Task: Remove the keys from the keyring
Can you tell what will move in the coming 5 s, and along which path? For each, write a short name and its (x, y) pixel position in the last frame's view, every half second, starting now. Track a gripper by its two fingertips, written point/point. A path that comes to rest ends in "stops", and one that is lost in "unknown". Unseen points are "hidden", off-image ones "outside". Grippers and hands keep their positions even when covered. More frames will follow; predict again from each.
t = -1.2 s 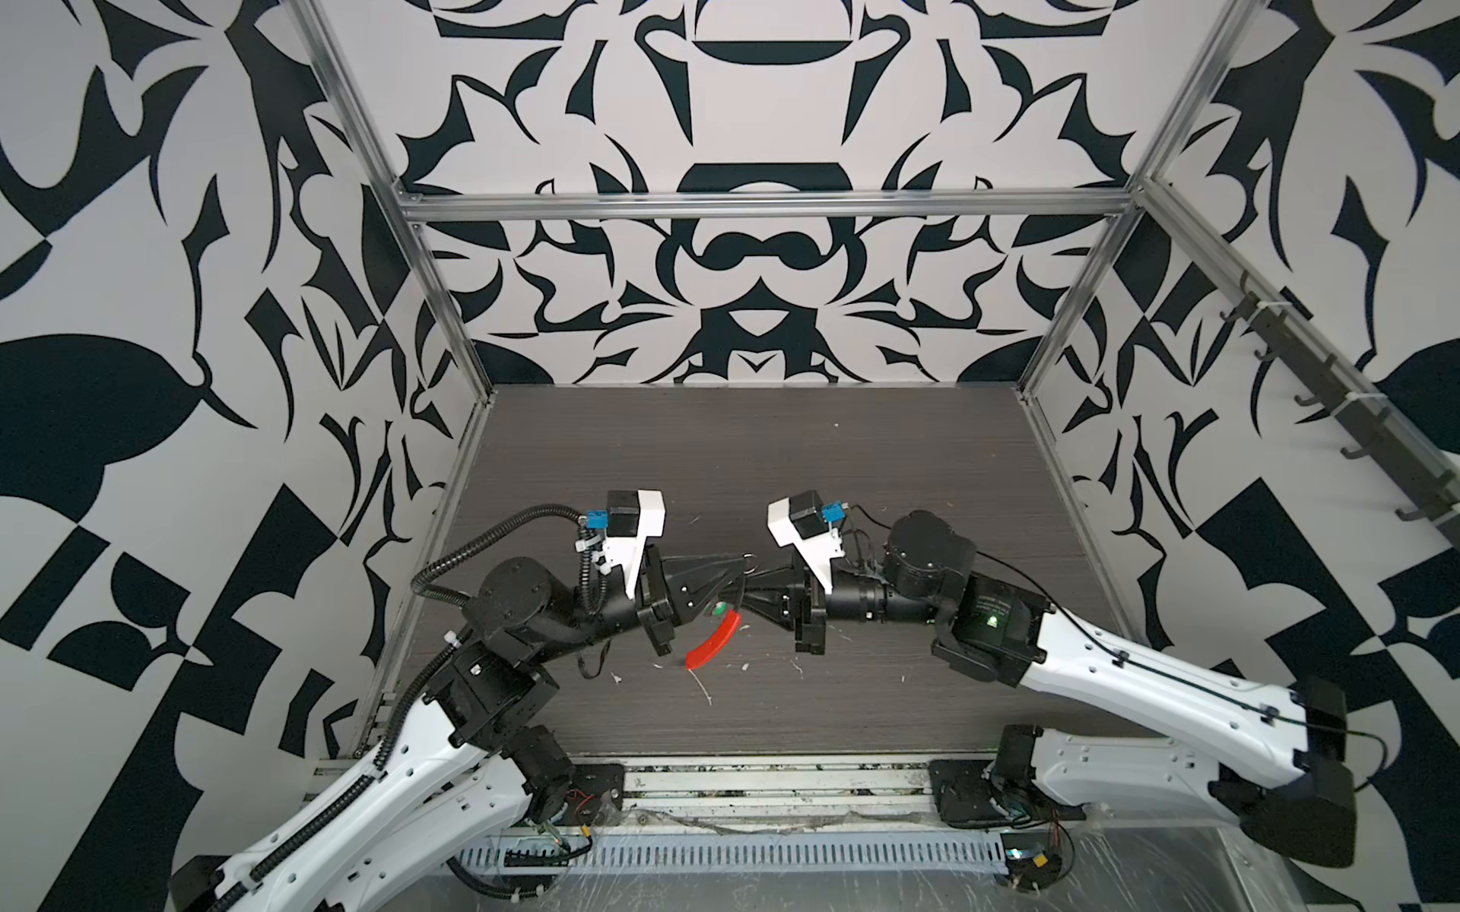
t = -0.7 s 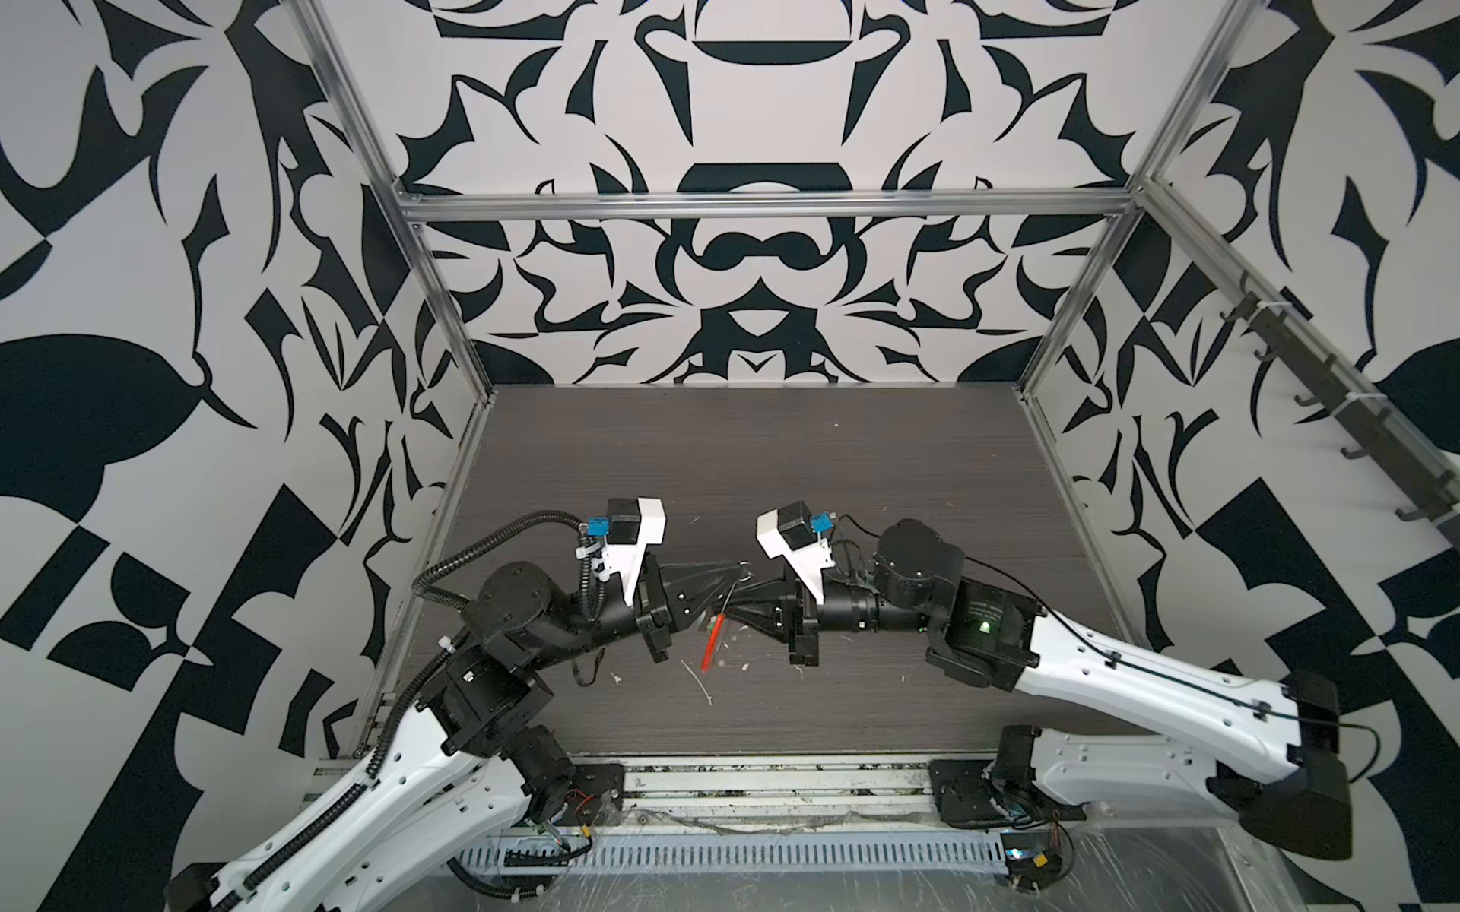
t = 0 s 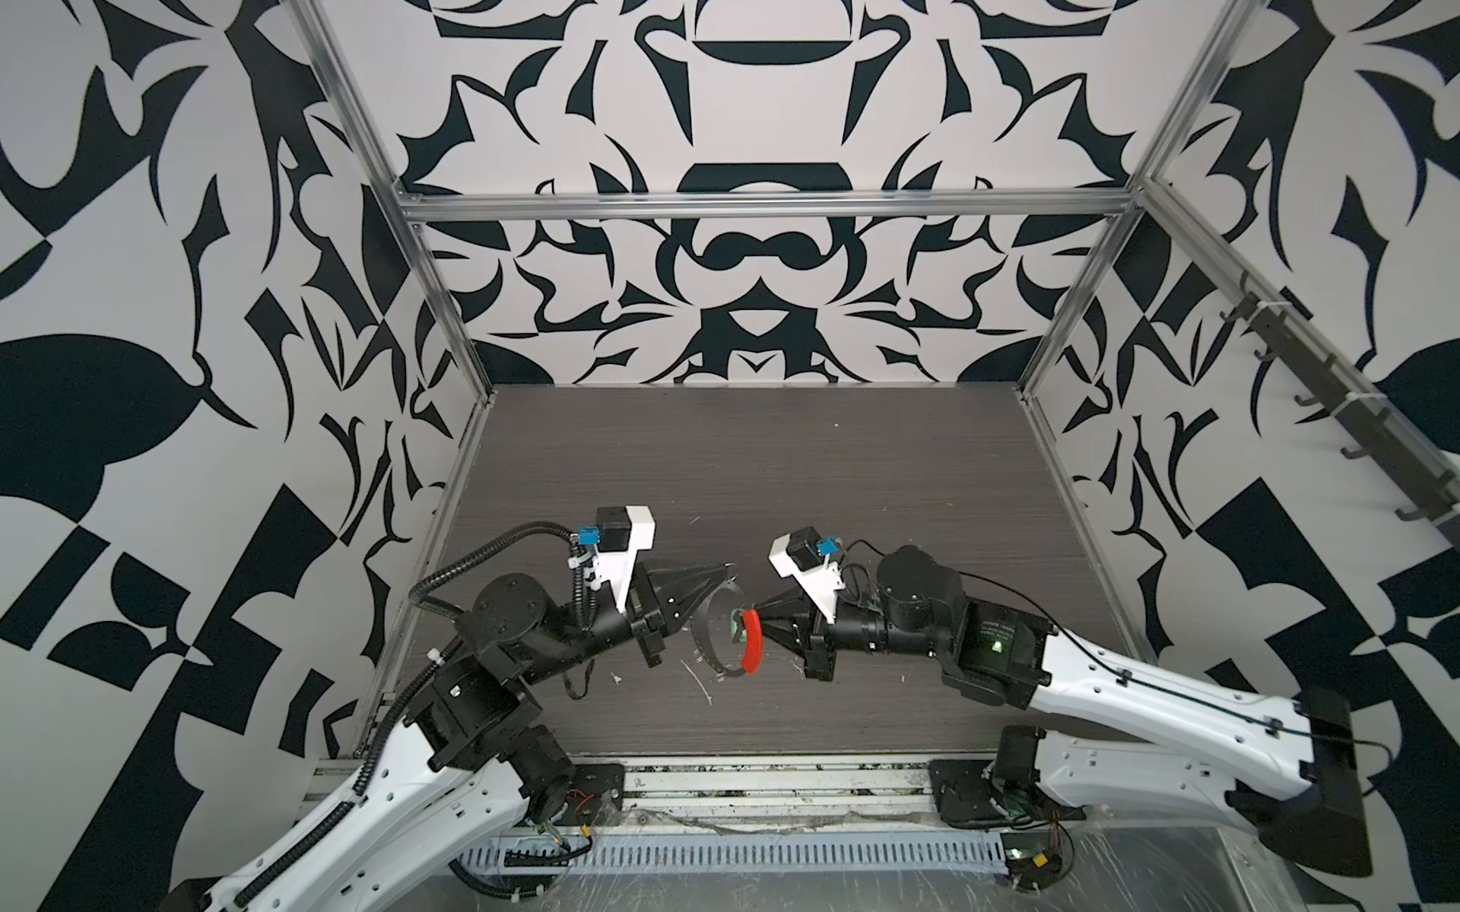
large metal keyring with red grip: (725, 629) (718, 625) (724, 608) (728, 607) (734, 610) (735, 616) (725, 610) (740, 591) (747, 573) (753, 556) (700, 600)
green-capped key: (737, 625) (781, 587) (778, 585) (762, 598) (758, 601) (760, 600) (760, 600) (760, 600) hidden (760, 600) (760, 600)
robot's left gripper: (725, 568)/(725, 568) (726, 567)/(726, 567) (717, 563)/(717, 563) (718, 567)/(718, 567) (719, 569)/(719, 569) (720, 570)/(720, 570) (720, 569)/(720, 569) (724, 544)/(724, 544) (725, 539)/(725, 539) (699, 525)/(729, 544) (674, 518)/(718, 551)
robot's right gripper: (743, 620)/(743, 619) (784, 579)/(784, 579) (786, 555)/(786, 555) (758, 599)/(758, 599) (749, 589)/(751, 588) (762, 590)/(786, 585) (785, 535)/(819, 524) (775, 573)/(800, 541) (730, 595)/(749, 571) (752, 557)/(754, 556) (705, 583)/(706, 583)

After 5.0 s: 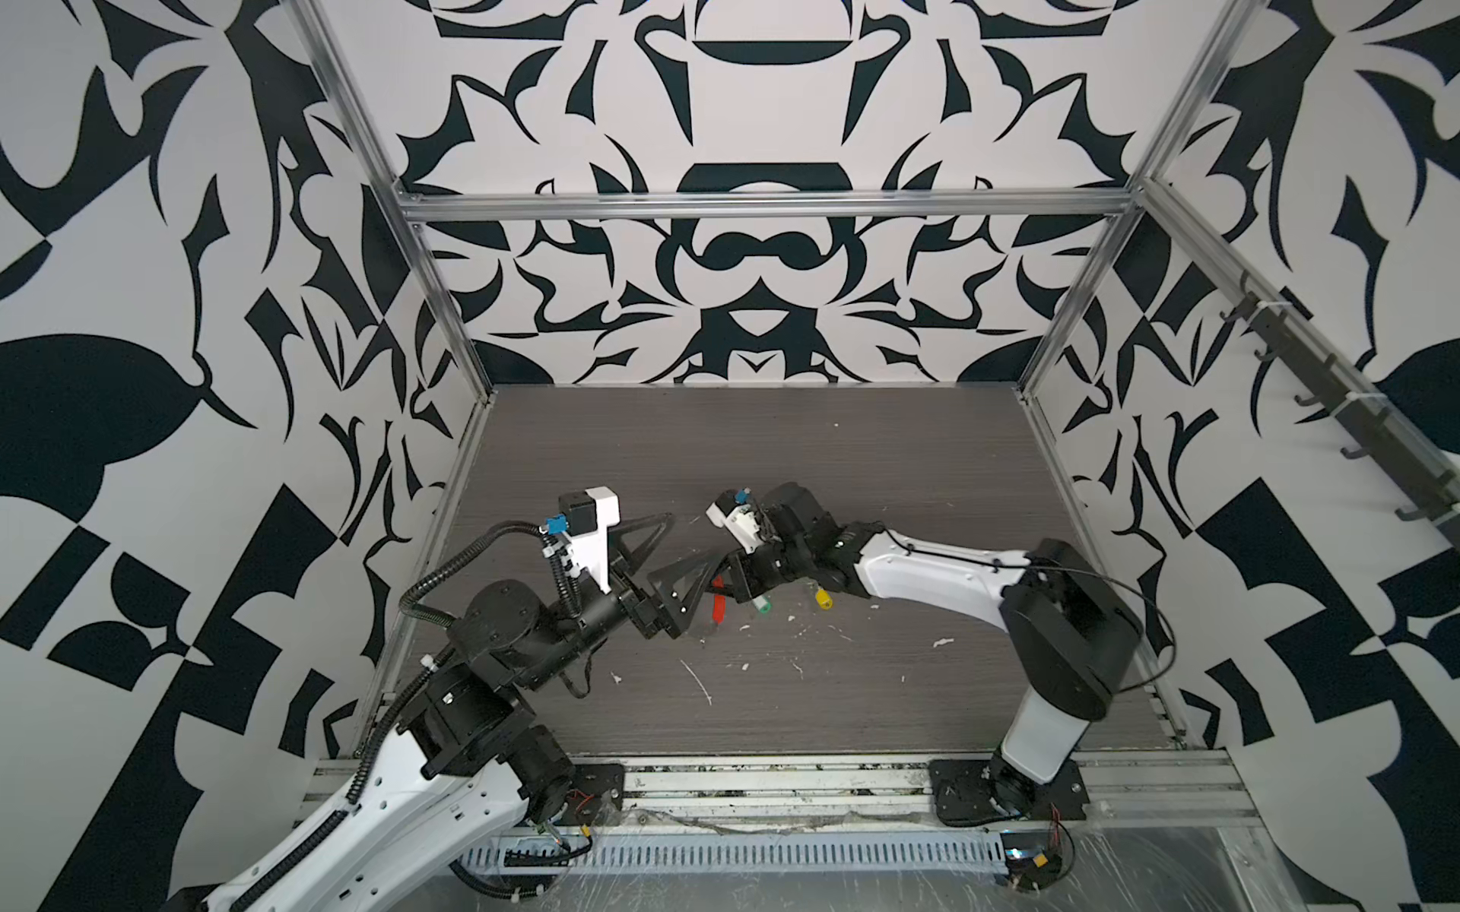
robot's left gripper: (674, 518)/(718, 551) (671, 525)/(715, 556) (661, 518)/(711, 540) (593, 490)/(657, 484) (503, 524)/(560, 502) stops
robot's right gripper: (705, 583)/(706, 583) (699, 597)/(720, 592) (734, 564)/(778, 548) (780, 555)/(827, 540) (798, 548)/(848, 534) (814, 546)/(869, 536) (850, 515)/(912, 514) (925, 504)/(987, 506) (927, 521)/(984, 522) stops

